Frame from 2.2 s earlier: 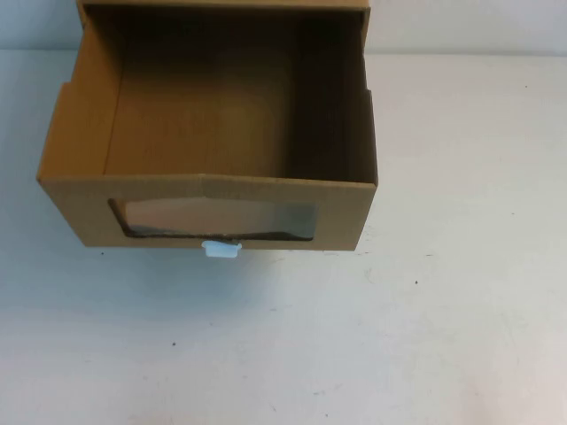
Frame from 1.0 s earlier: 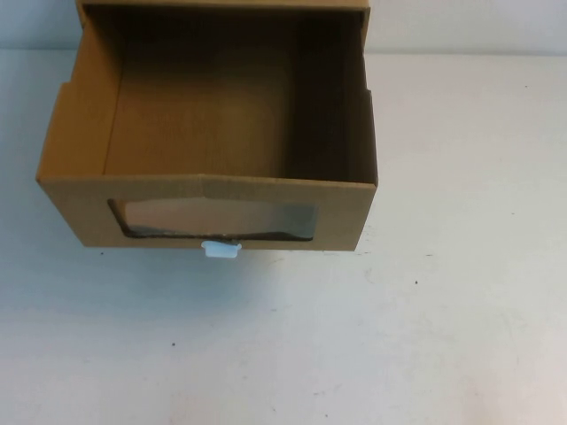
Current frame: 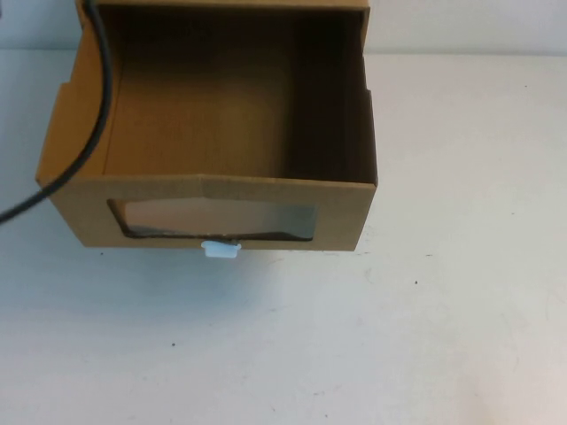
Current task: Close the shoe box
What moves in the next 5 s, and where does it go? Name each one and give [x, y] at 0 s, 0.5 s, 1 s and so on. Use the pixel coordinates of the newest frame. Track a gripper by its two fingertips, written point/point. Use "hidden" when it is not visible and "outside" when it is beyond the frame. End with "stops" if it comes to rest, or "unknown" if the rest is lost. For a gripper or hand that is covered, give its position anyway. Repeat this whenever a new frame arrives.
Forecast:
brown cardboard shoe box drawer: [214, 132] [214, 132] [214, 132] [214, 132] [214, 132] [214, 132] [215, 121] [217, 106] [221, 84] [221, 81] [221, 75]
right gripper: outside outside outside outside outside [240, 270]/[248, 291] [226, 220]/[233, 240] [208, 158]/[214, 175] [207, 97]/[212, 114] [199, 81]/[204, 99] [209, 59]/[212, 77]

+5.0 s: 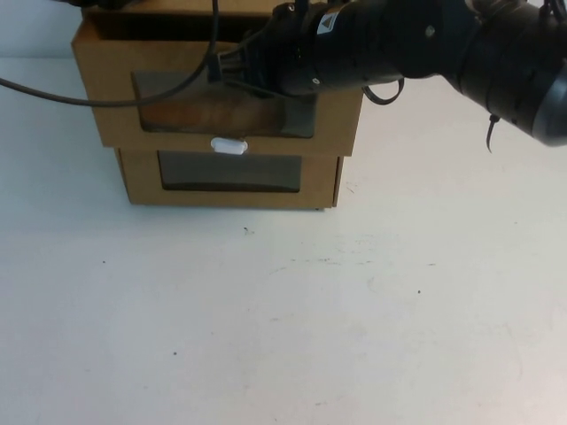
brown cardboard shoe box drawer: [221, 75] [225, 54] stops
right gripper: [209, 59]/[212, 77] [211, 28]/[214, 45] [265, 29]/[268, 49] [360, 98]/[362, 120] [557, 367]/[555, 390] [525, 373]/[513, 392] [524, 389]/[514, 406] [543, 382]/[532, 398] outside outside outside

